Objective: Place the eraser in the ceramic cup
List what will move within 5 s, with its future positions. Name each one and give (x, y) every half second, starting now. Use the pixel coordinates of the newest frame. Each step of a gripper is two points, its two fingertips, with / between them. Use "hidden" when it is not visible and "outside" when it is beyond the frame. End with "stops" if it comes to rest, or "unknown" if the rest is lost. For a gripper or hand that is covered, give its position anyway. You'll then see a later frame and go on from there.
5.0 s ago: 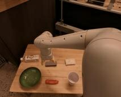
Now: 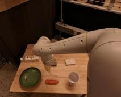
robot's right gripper: (48, 71)/(54, 61) (48, 72)/(53, 62) (49, 73)/(53, 62) (49, 74)/(53, 63) (49, 75)/(52, 64) (49, 75)/(52, 64) (49, 70)/(51, 59) (48, 67)/(49, 56) (47, 64)/(48, 55) (47, 63)/(48, 54) (47, 65)/(48, 55)

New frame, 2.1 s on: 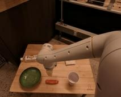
robot's right gripper: (49, 75)/(52, 64) (49, 74)/(52, 63) (48, 69)/(50, 58) (48, 66)/(49, 56) (47, 64)/(47, 54) (48, 63)/(48, 54) (47, 65)/(48, 56) (47, 66)/(48, 57) (48, 66)/(49, 57) (48, 66)/(49, 57) (48, 65)/(49, 58)

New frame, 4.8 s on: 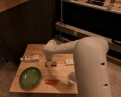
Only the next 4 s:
robot's right gripper: (48, 66)/(49, 57) (48, 64)/(49, 60) (49, 66)/(50, 58) (50, 68)/(52, 58) (51, 68)/(52, 59) (51, 65)/(52, 61) stops

